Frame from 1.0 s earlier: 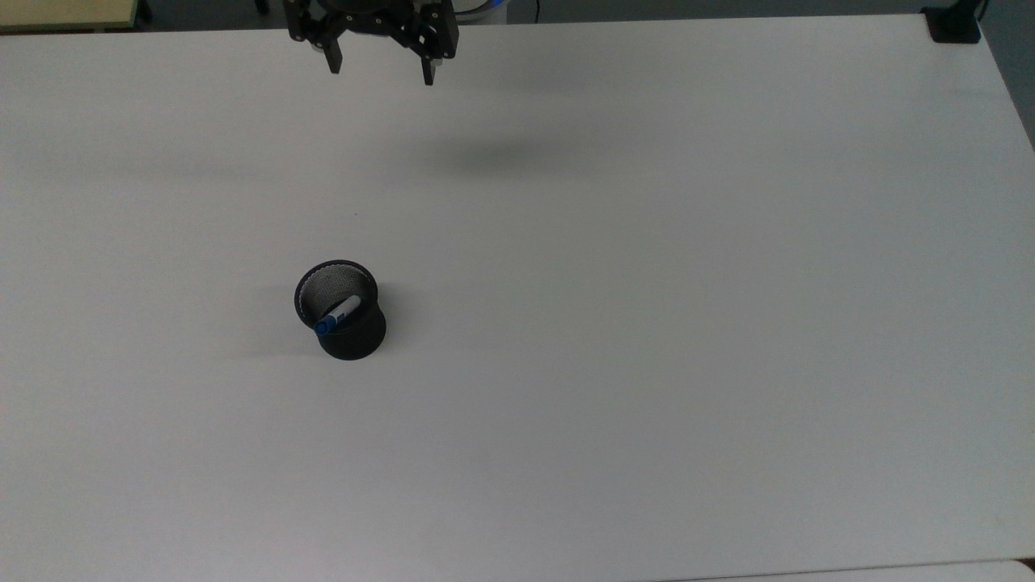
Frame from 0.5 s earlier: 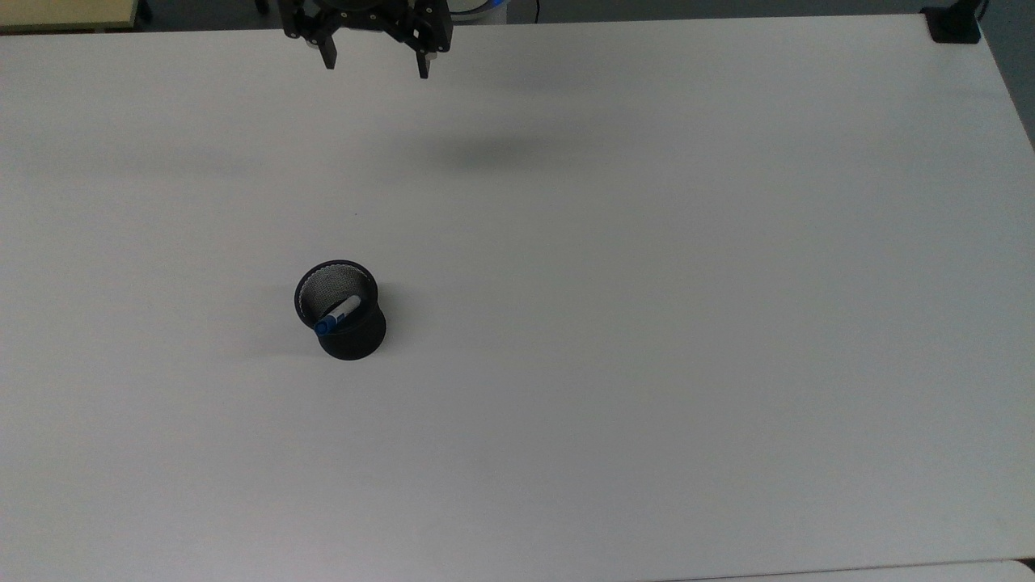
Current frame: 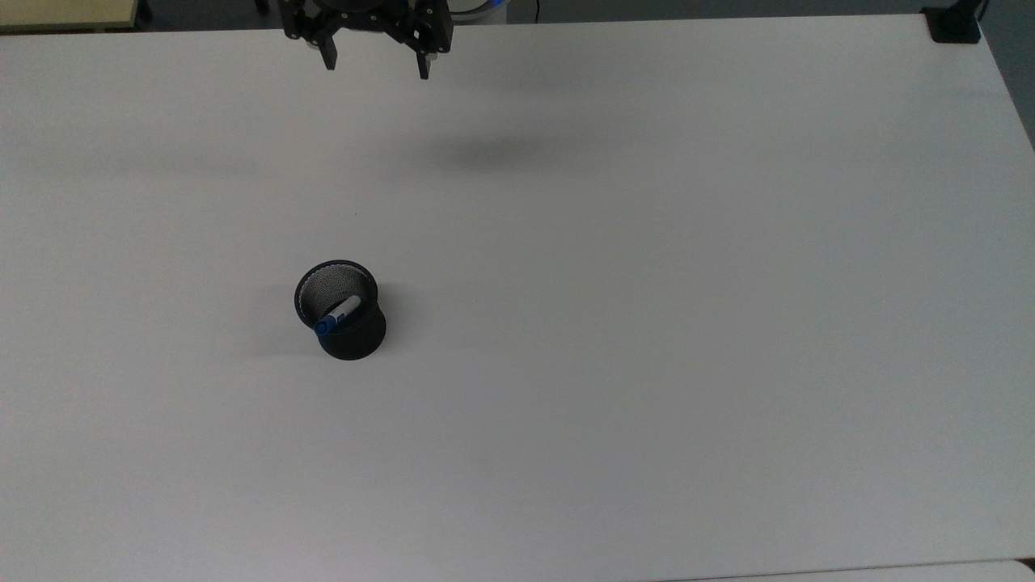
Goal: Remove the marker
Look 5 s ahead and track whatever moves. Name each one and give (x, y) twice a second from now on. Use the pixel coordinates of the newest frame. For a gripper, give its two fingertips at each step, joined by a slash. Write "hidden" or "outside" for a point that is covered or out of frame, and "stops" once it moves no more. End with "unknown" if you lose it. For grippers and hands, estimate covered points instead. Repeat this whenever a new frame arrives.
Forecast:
gripper: (336, 65)/(421, 73) (324, 121)/(410, 129) (282, 231)/(366, 244) (271, 278)/(352, 292) (278, 308)/(350, 321) (291, 315)/(354, 327) (309, 329)/(343, 338) (313, 332)/(336, 338) (302, 335)/(322, 340) (275, 323)/(307, 331) (276, 321)/(332, 334)

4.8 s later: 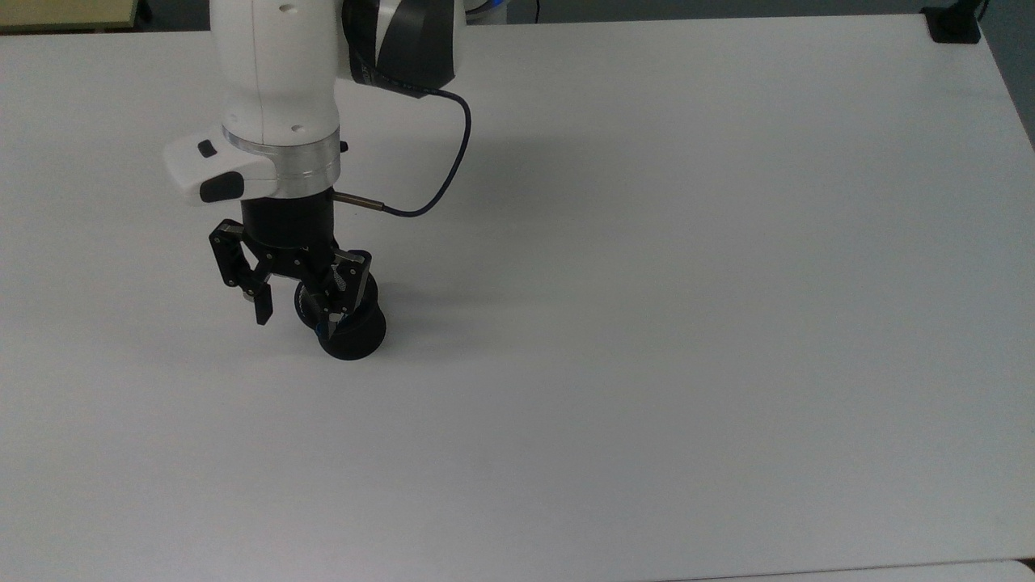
blue and white marker: (338, 315) (337, 315) (330, 314) (324, 312) (297, 282) (395, 234) (476, 199) (496, 191) (500, 189) (493, 189) (489, 188)
gripper: (268, 320)/(326, 334) (292, 326)/(342, 336) (310, 332)/(325, 335) (305, 332)/(319, 335) (267, 292)/(284, 296) (374, 260)/(390, 262) (467, 229)/(481, 229) (497, 229)/(509, 229) (497, 223)/(512, 223) (480, 223)/(528, 223) (440, 187)/(516, 189)

